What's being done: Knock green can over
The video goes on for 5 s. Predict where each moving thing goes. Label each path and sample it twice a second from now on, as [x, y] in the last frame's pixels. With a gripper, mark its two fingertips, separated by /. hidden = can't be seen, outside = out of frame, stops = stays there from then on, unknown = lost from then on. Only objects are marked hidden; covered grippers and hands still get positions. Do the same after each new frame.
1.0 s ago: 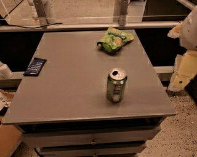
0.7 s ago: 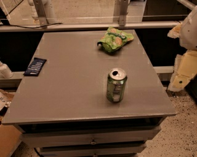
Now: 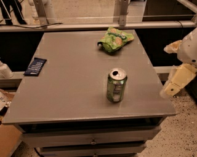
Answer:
green soda can: [117, 85] [117, 85] [117, 85] [117, 85] [117, 85] [117, 85] [117, 85] [117, 85] [117, 85] [118, 77] [121, 64]
robot gripper: [165, 49]/[163, 95] [157, 60]/[152, 98] [150, 62]/[144, 96] [149, 61]/[143, 95] [145, 61]/[141, 95] [138, 62]/[135, 98] [129, 63]/[126, 101] [121, 66]/[117, 103] [115, 73]/[109, 93] [117, 65]/[110, 82] [119, 53]/[113, 69]

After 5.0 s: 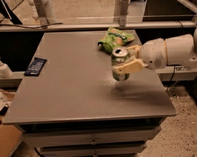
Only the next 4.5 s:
green soda can: [121, 64] [122, 57] [121, 58] [122, 66] [119, 72] [117, 75] [115, 77] [112, 77] [106, 79] [105, 75]
robot gripper: [119, 53]/[113, 69] [117, 46]/[115, 64] [114, 49]/[116, 67] [114, 57]/[118, 77] [111, 62]/[117, 83] [108, 66]/[114, 87] [106, 67]/[112, 88] [104, 64]/[113, 91] [102, 55]/[119, 100] [115, 52]/[125, 95]

